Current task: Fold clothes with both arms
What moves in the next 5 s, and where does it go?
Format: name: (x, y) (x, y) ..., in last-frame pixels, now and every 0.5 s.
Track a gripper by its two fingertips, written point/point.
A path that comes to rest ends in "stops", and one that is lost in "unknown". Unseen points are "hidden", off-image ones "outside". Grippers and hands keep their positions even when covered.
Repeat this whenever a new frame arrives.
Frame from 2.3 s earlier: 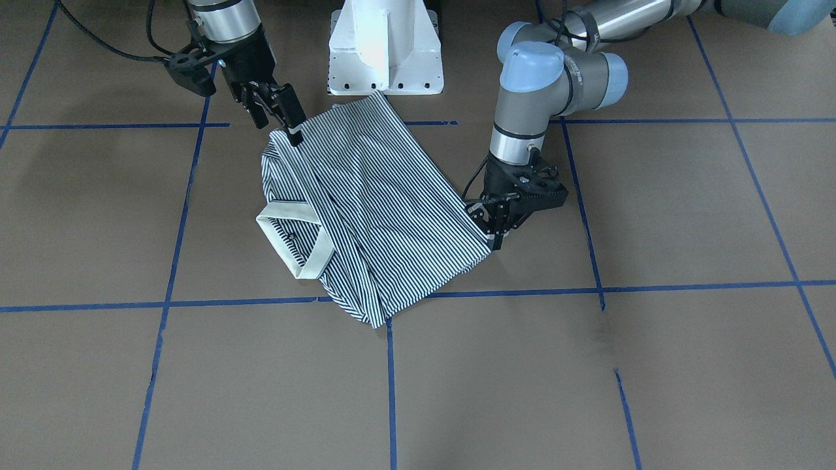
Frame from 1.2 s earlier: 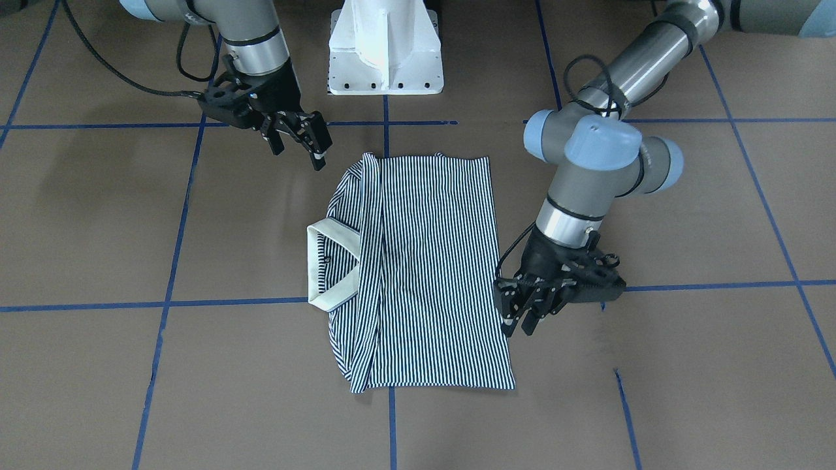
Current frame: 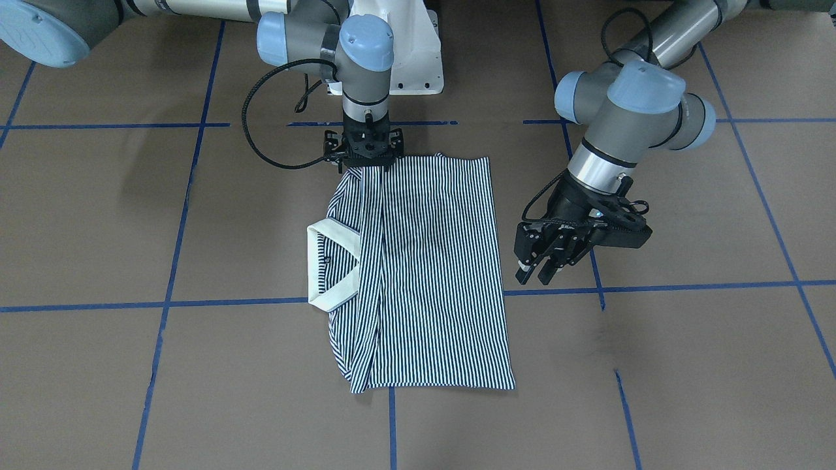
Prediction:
robot's left gripper: (540, 285)/(519, 284) (537, 283)/(516, 282) (535, 281)/(514, 281) (534, 280)/(513, 281) (533, 279)/(512, 279) (533, 279)/(512, 279) (532, 279)/(511, 279) (529, 276)/(508, 276) stops
robot's right gripper: (385, 169)/(343, 171) (368, 173)/(327, 176) (321, 179)/(278, 185) (344, 188)/(299, 195) (377, 200)/(333, 206) (375, 206)/(333, 211) (364, 212)/(321, 217) (317, 221)/(271, 229) (361, 242)/(314, 249) (374, 263)/(328, 269) (337, 284)/(288, 291)

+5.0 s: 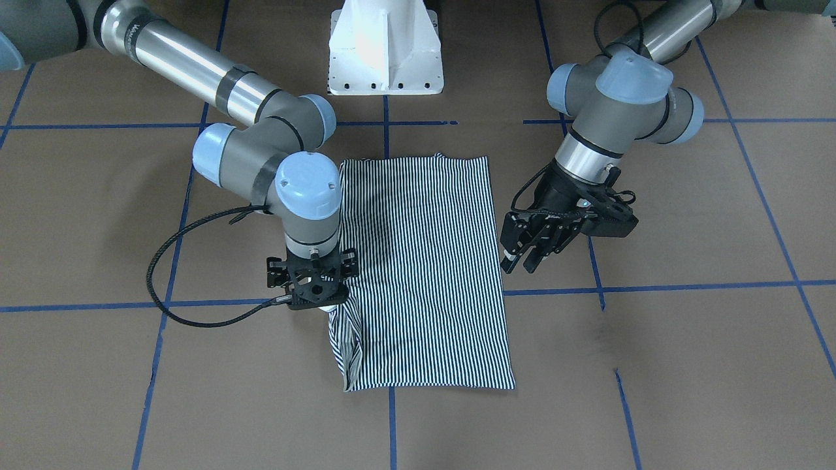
robot's left gripper: (526, 273)/(504, 273) (524, 272)/(502, 272) (516, 262)/(495, 261) (516, 260)/(494, 259) (518, 260)/(496, 259) (517, 260)/(496, 259) (515, 258)/(494, 258) (497, 210)/(478, 211) (484, 173)/(464, 177) (490, 168)/(471, 173) (481, 167)/(473, 169)
robot's right gripper: (341, 283)/(293, 290) (339, 276)/(289, 280) (370, 233)/(325, 226) (379, 195)/(351, 183) (374, 189)/(347, 175) (366, 184)/(357, 180) (362, 179)/(360, 178) (355, 172)/(353, 171) stops

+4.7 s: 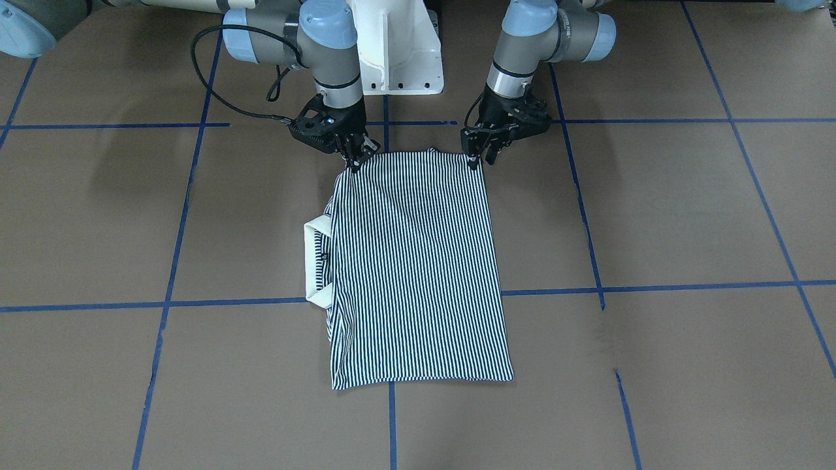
striped shirt with white collar: (413, 269) (413, 269) (412, 267) (412, 264) (411, 260) (404, 253) (397, 246) (398, 259) stops
robot's left gripper: (488, 167)/(470, 172) (480, 166)/(473, 168) (481, 162)/(469, 166) (476, 162)/(469, 164) (458, 133)/(458, 133) (445, 97)/(444, 97) (459, 163)/(458, 163) (477, 256)/(476, 257) (533, 347)/(507, 352) (483, 289)/(483, 289) (430, 234)/(430, 234)
robot's right gripper: (356, 171)/(355, 170) (356, 170)/(354, 170) (357, 170)/(355, 170) (357, 170)/(355, 170) (350, 155)/(348, 154) (331, 120)/(330, 119) (343, 194)/(341, 192) (355, 277)/(352, 276) (360, 344)/(326, 323) (349, 319)/(307, 297) (361, 269)/(318, 255)

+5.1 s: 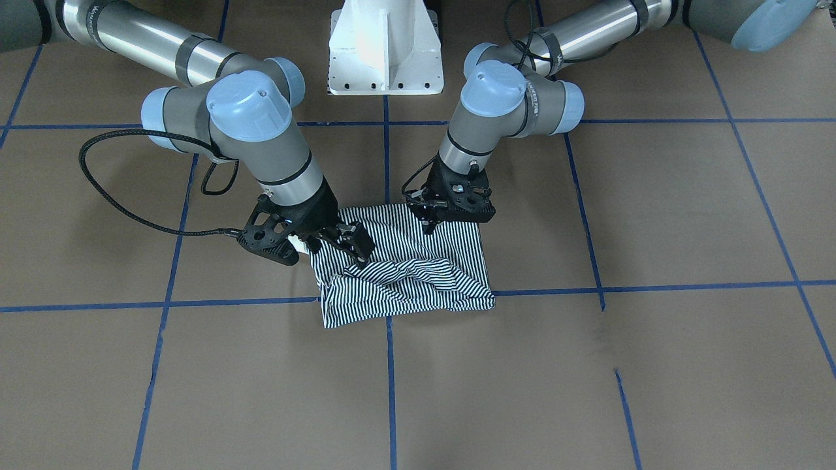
robot's left gripper: (425, 236)/(424, 236) (425, 299)/(425, 299) (470, 361)/(469, 361) (479, 334)/(479, 334) (494, 315)/(494, 315) (497, 311)/(497, 311) (454, 276)/(454, 276) (439, 257)/(439, 257) (447, 299)/(447, 299) (497, 373)/(497, 373) (572, 340)/(571, 340)
robot's right gripper: (364, 266)/(321, 251) (361, 260)/(319, 247) (369, 248)/(327, 236) (378, 244)/(351, 237) (375, 282)/(375, 282) (343, 352)/(343, 352) (298, 378)/(298, 378) (257, 369)/(257, 369) (249, 361)/(249, 361) (238, 350)/(238, 350) (180, 349)/(180, 349)

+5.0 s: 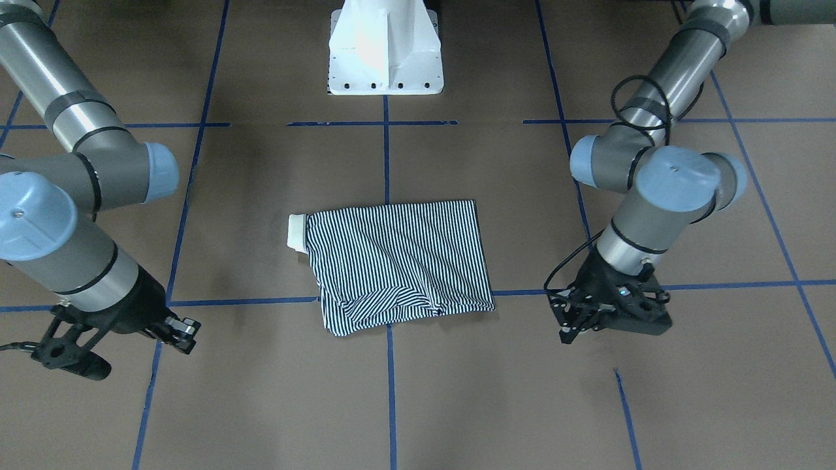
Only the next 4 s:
robot's left gripper: (563, 344)/(563, 344) (709, 294)/(708, 294) outside outside outside outside outside outside outside
robot's right gripper: (191, 349)/(191, 349) (39, 331)/(31, 330) outside outside outside outside outside outside outside

